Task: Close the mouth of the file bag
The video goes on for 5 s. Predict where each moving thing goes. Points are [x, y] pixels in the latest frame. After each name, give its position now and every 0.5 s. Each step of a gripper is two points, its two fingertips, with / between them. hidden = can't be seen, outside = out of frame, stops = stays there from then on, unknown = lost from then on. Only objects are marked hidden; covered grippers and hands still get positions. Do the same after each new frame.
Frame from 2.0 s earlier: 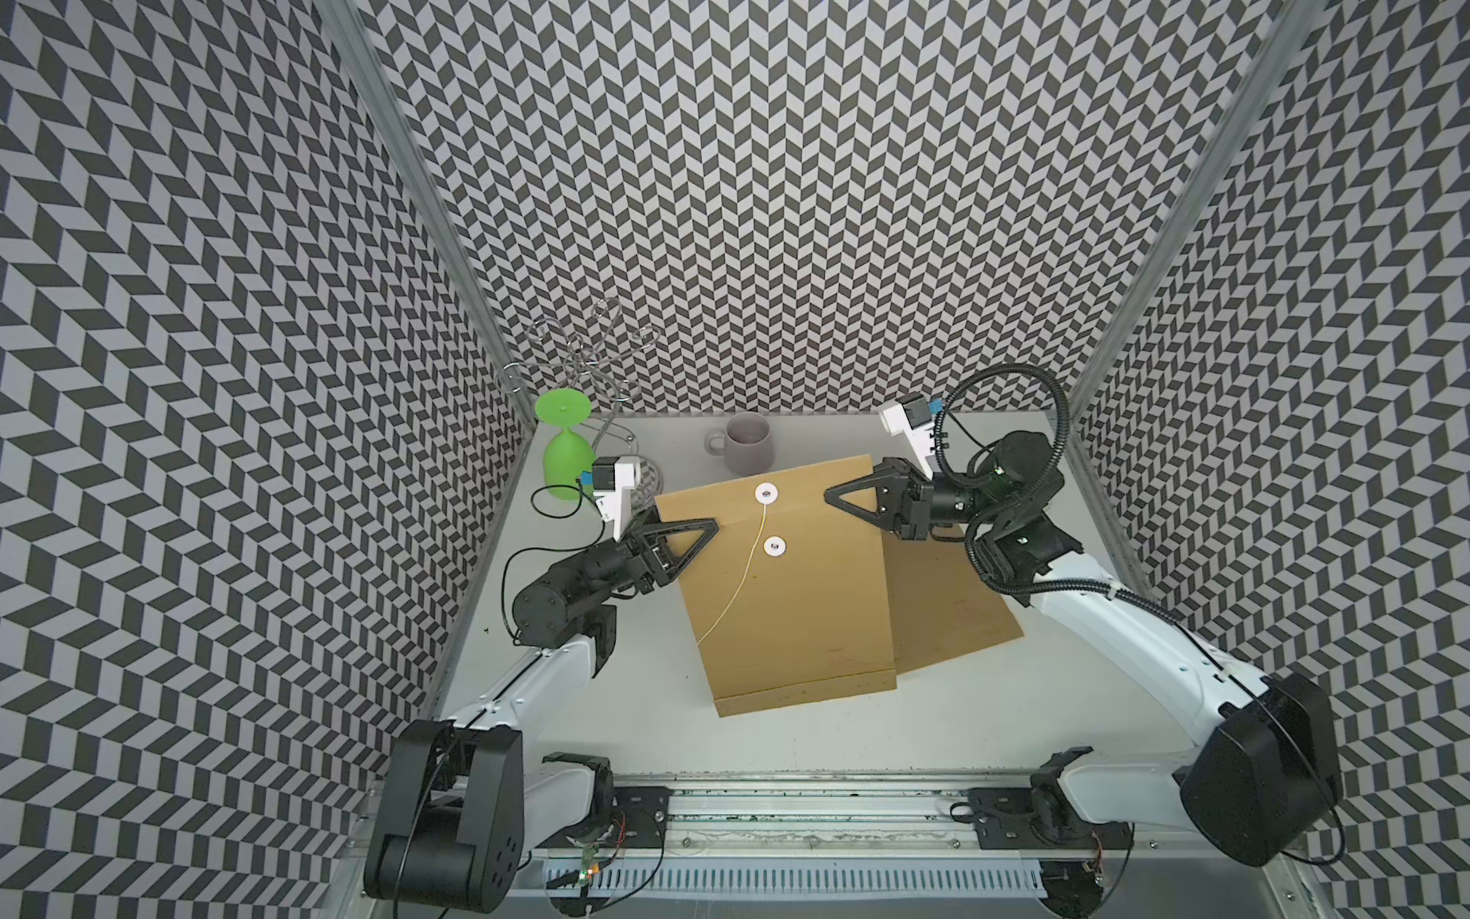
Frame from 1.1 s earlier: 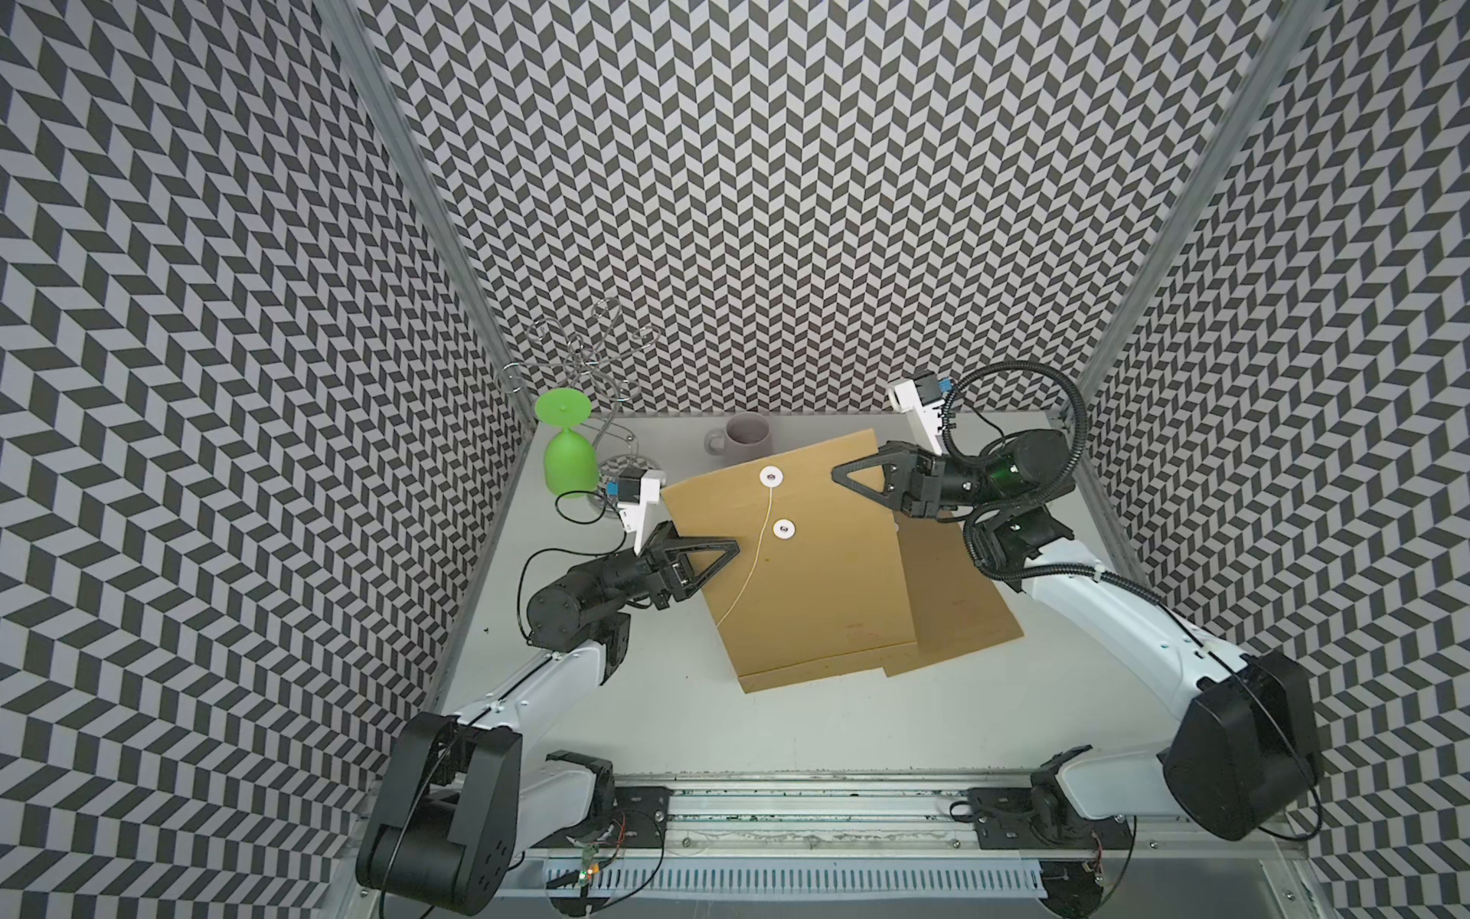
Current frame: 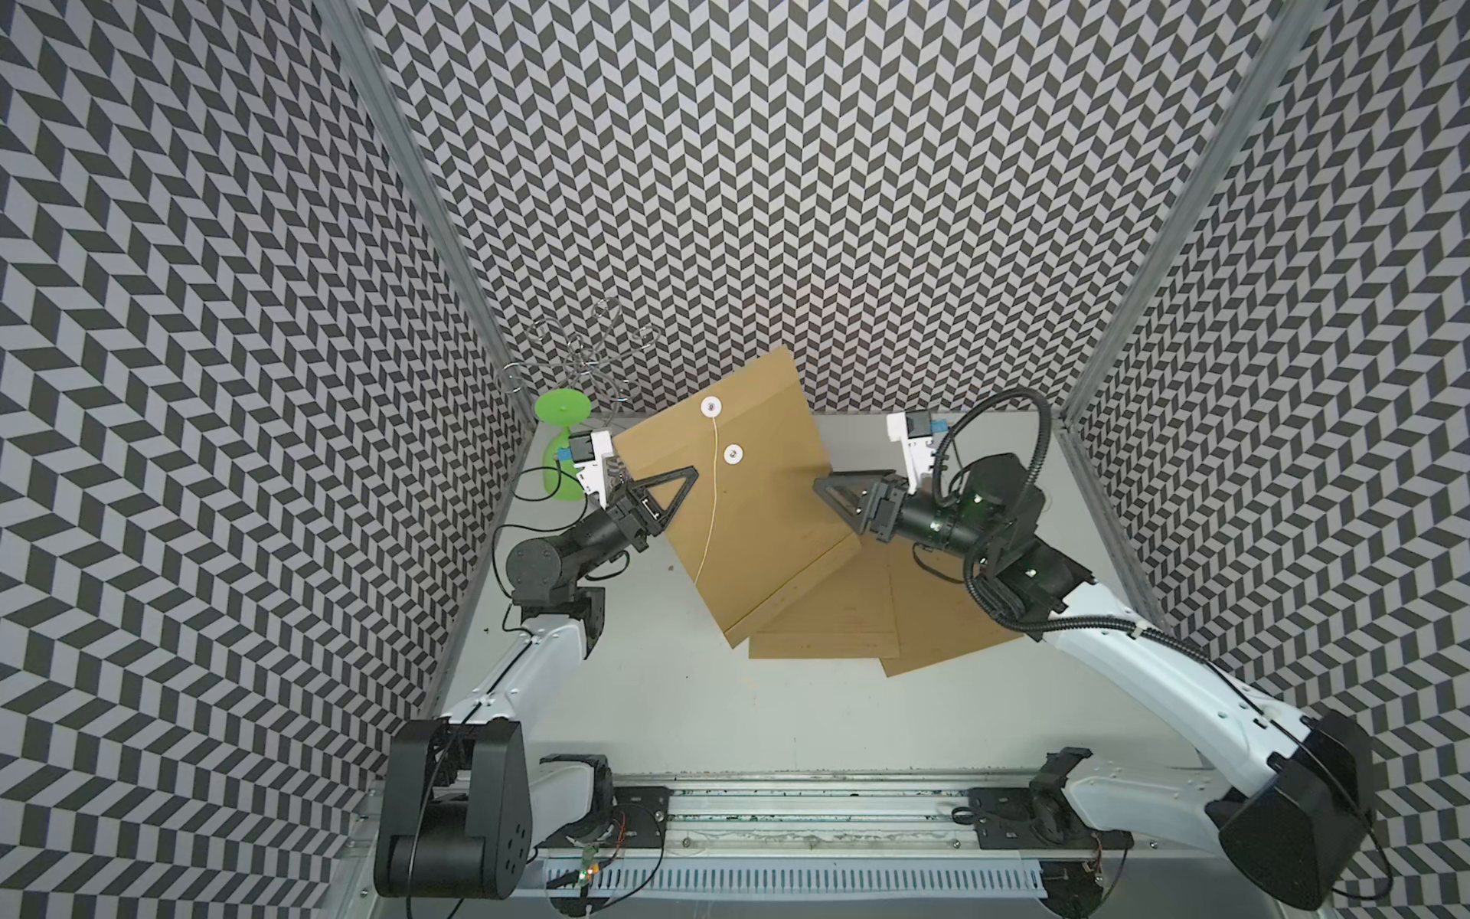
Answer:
brown string-tie file bag: [749, 492] [760, 487] [768, 473] [775, 460] [781, 452] [783, 450] [784, 451] [783, 454] [778, 457] [776, 459] [771, 476]
robot's left gripper: [695, 470]/[695, 471] [716, 460]/[716, 460] [754, 457]/[754, 457] [750, 449]/[751, 450] [744, 431]/[745, 431] [746, 423]/[747, 423] [746, 423]/[747, 423] [746, 429]/[747, 430] [749, 438]/[749, 439] [754, 448]/[754, 448] [752, 459]/[752, 460]
robot's right gripper: [815, 483]/[829, 478] [745, 541]/[762, 538] [731, 530]/[742, 533] [732, 529]/[736, 530] [748, 529]/[751, 528] [752, 541]/[759, 538] [765, 538]/[766, 537] [742, 539]/[743, 538] [749, 557]/[750, 556] [770, 541]/[771, 541] [794, 518]/[795, 518]

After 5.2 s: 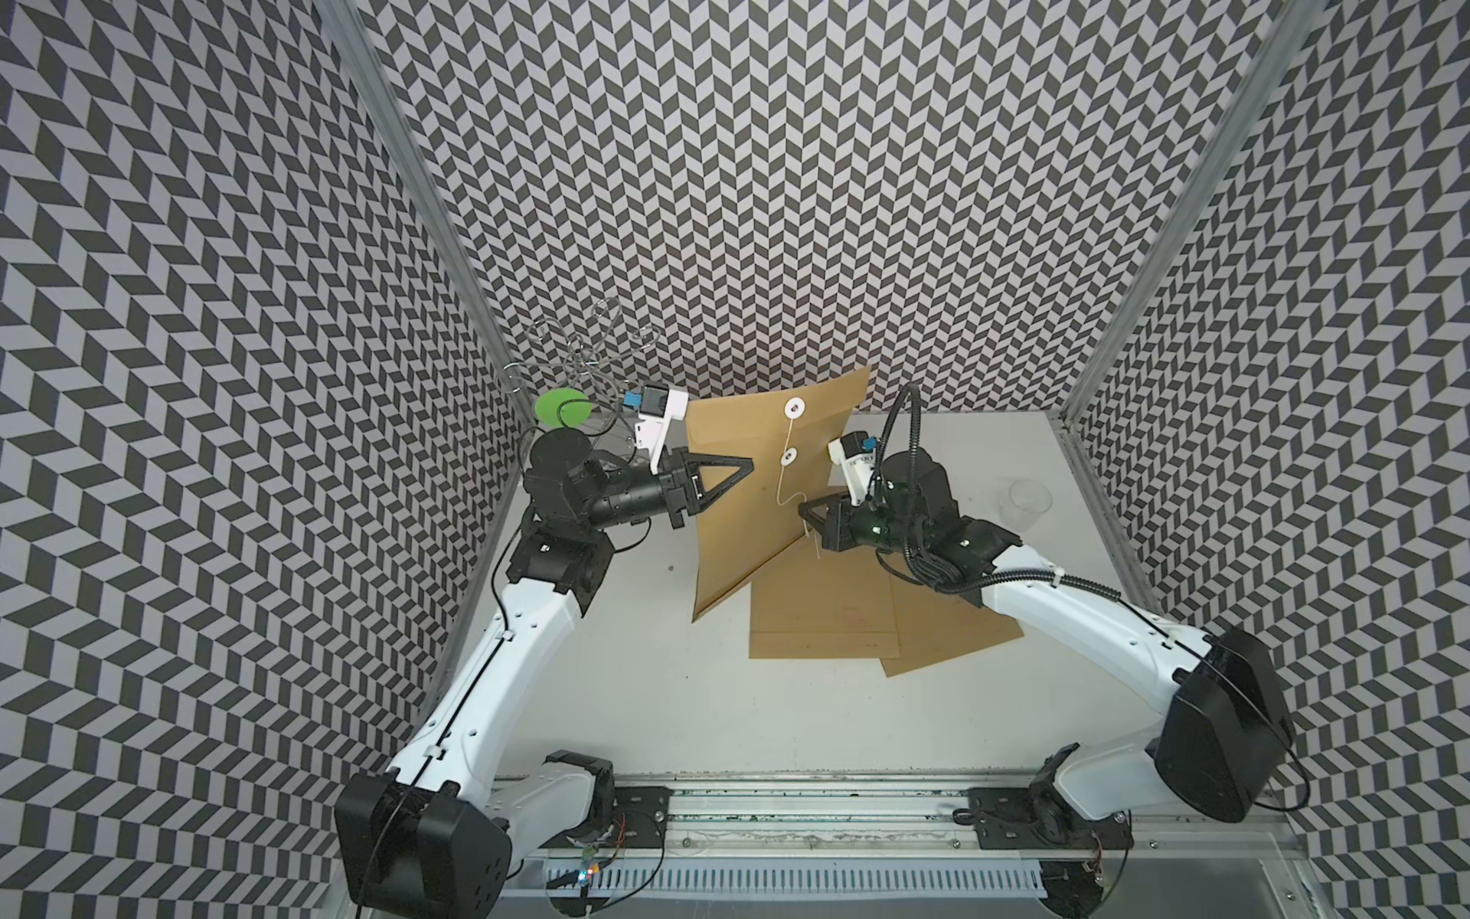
brown string-tie file bag: [769, 482] [763, 494] [765, 512] [762, 514] [759, 515] [756, 517] [753, 517] [765, 540] [774, 551] [777, 557] [779, 565]
robot's left gripper: [752, 464]/[752, 465] [740, 465]/[740, 465] [733, 466]/[734, 466] [734, 472]/[734, 472] [734, 475]/[734, 475] [726, 469]/[726, 469] [724, 468]/[724, 468] [742, 488]/[742, 488] [754, 502]/[754, 502] stops
robot's right gripper: [799, 509]/[800, 508] [832, 471]/[833, 471] [858, 442]/[860, 442] [858, 420]/[860, 420] [832, 413]/[835, 413] [826, 423]/[828, 422] [831, 423]/[833, 423] [814, 411]/[815, 411] [788, 404]/[790, 403] [762, 424]/[764, 423] [762, 418]/[764, 417]

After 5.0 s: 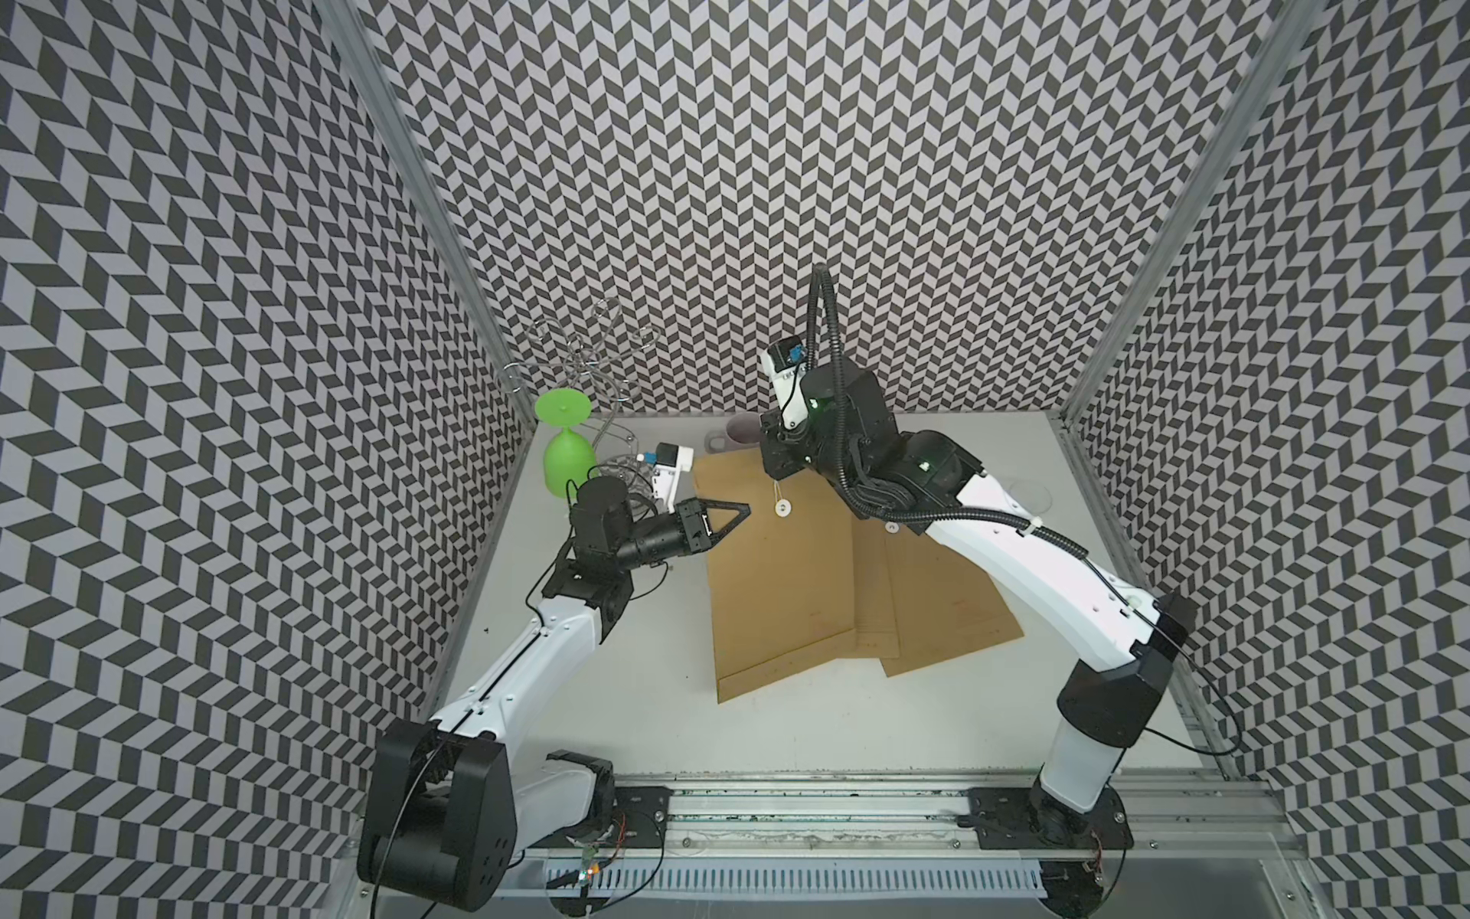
brown string-tie file bag: [779, 565] [779, 563] [765, 526] [760, 495] [760, 485] [758, 480] [758, 487] [758, 510] [758, 514] [754, 509] [756, 521]
robot's left gripper: [749, 510]/[749, 510] [747, 507]/[748, 507] [737, 480]/[737, 480] [733, 455]/[733, 454] [734, 446]/[735, 446] [735, 442]/[735, 442] [733, 447]/[734, 447] [732, 463]/[733, 463] [732, 465]/[732, 465] [727, 456]/[728, 456] [736, 471]/[736, 471]
robot's right gripper: [762, 418]/[764, 417] [730, 459]/[732, 458] [717, 515]/[718, 514] [739, 553]/[740, 552] [759, 531]/[760, 531] [785, 510]/[786, 510] [811, 485]/[813, 485] [820, 434]/[821, 434] [821, 420]/[822, 420] [818, 452]/[820, 452] [824, 404]/[826, 404]

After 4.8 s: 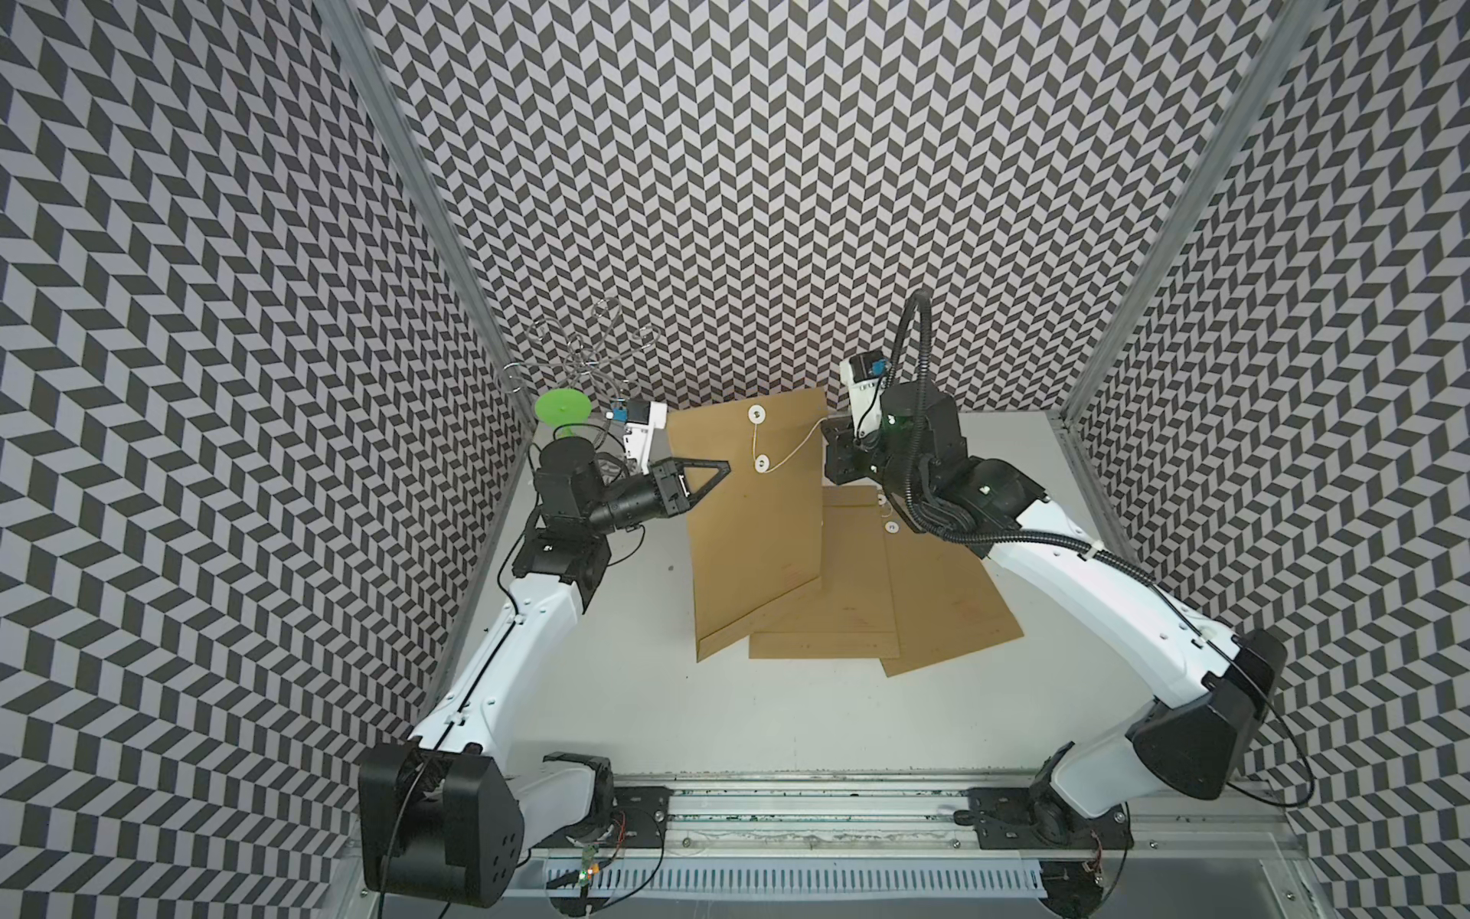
brown string-tie file bag: [753, 517] [760, 526] [764, 532] [764, 533] [769, 539] [770, 533] [767, 518] [761, 503] [756, 484] [756, 492] [759, 510]
robot's left gripper: [728, 467]/[729, 467] [742, 481]/[742, 481] [741, 477]/[742, 477] [743, 475]/[744, 475] [748, 490]/[748, 489] [751, 481]/[751, 480] [745, 471]/[745, 470] [733, 454]/[734, 453] [727, 442]/[727, 442] [728, 449]/[729, 449] [734, 463]/[734, 463]
robot's right gripper: [822, 425]/[824, 425] [814, 406]/[816, 406] [800, 405]/[802, 404] [825, 414]/[827, 413] [799, 399]/[800, 399] [747, 416]/[749, 416] [723, 456]/[725, 455] [726, 486]/[728, 485] [751, 523]/[753, 522] [798, 479]/[799, 479] [818, 434]/[820, 433]

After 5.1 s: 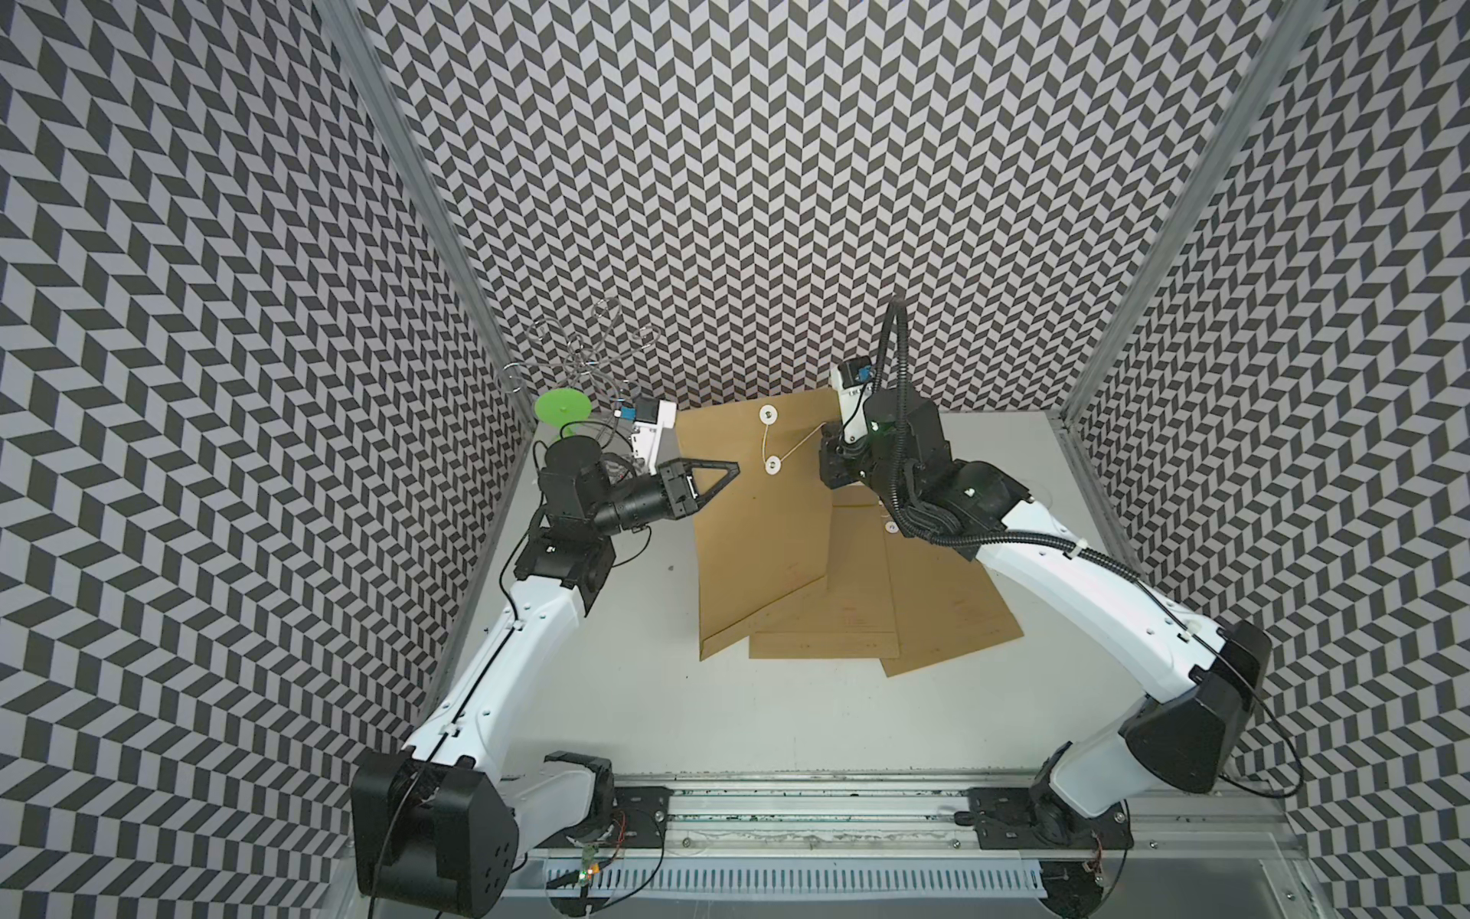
brown string-tie file bag: [760, 515] [766, 528] [769, 516] [764, 477] [752, 466] [749, 461] [761, 468] [760, 488] [714, 562] [663, 610] [642, 608]
robot's left gripper: [738, 468]/[738, 468] [748, 477]/[749, 477] [747, 469]/[747, 469] [738, 436]/[738, 435] [735, 429]/[736, 429] [714, 415]/[714, 415] [714, 418]/[714, 419] [721, 419]/[722, 419] [607, 402]/[631, 392] [631, 412]/[656, 405] [637, 412]/[663, 407]
robot's right gripper: [823, 428]/[825, 427] [789, 416]/[791, 415] [739, 454]/[742, 454] [741, 491]/[742, 490] [788, 452]/[789, 451] [840, 495]/[867, 490] [840, 470]/[856, 448] [821, 482]/[821, 477] [812, 508]/[812, 508] [680, 593]/[681, 594] [673, 590]/[690, 594]

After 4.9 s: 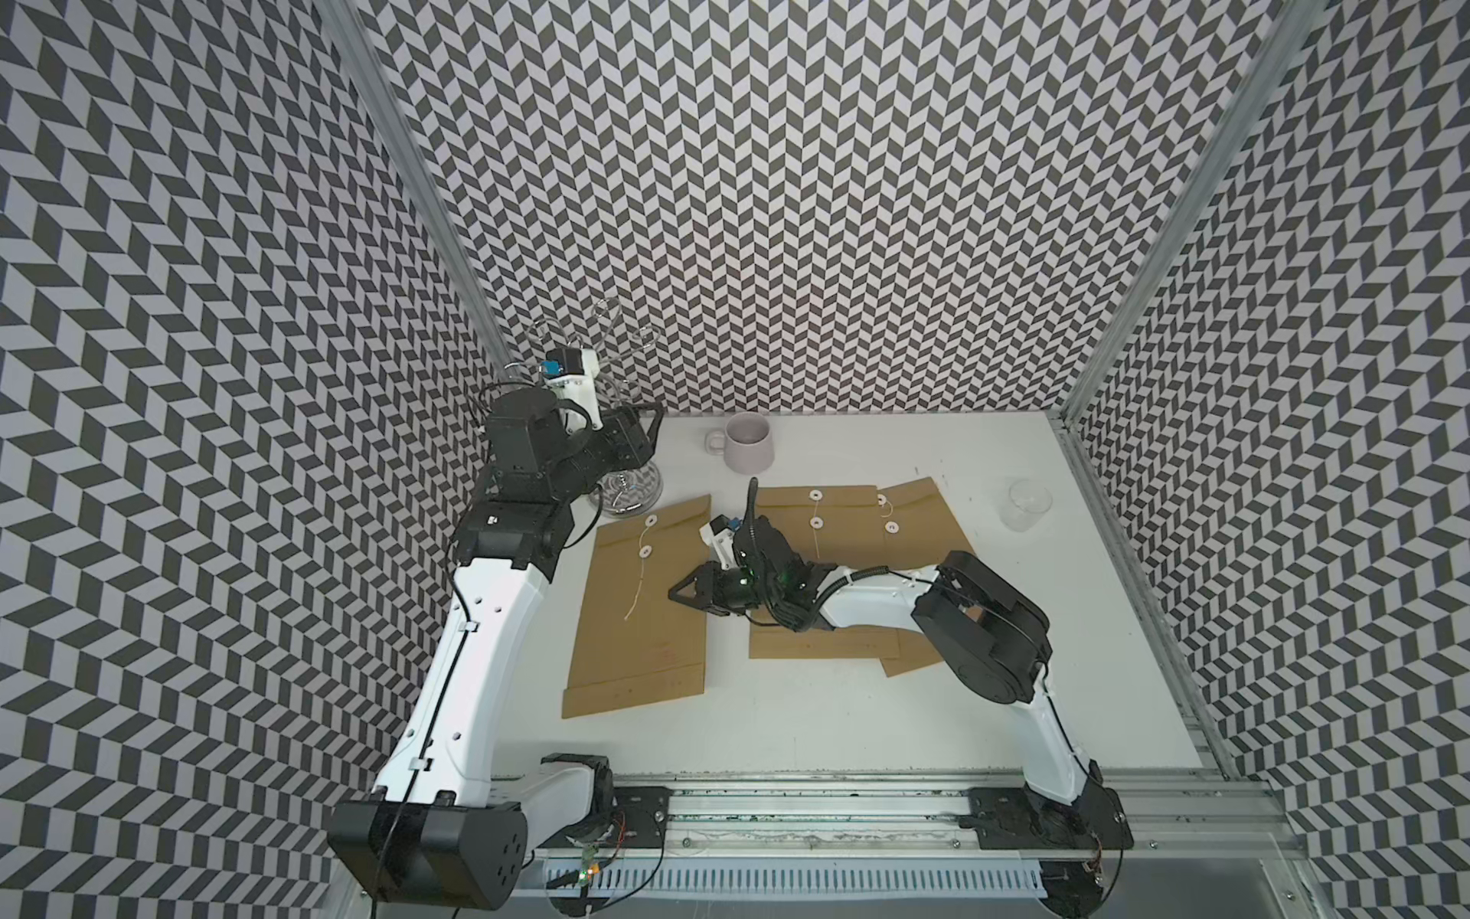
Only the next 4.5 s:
robot's left gripper: [637, 412]/[662, 407] [672, 439]/[697, 436] [762, 538]/[784, 538] [767, 577]/[788, 576] [777, 599]/[796, 597] [784, 599]/[802, 597] [781, 605]/[799, 603] [782, 613]/[798, 610] stops
robot's right gripper: [670, 591]/[679, 595] [775, 544]/[800, 548] [877, 556]/[901, 564] [870, 570]/[892, 578] [862, 567]/[879, 576] [851, 538]/[863, 545] [867, 575]/[889, 587] [854, 582]/[871, 594] [850, 584]/[858, 593] [863, 603]/[887, 616]

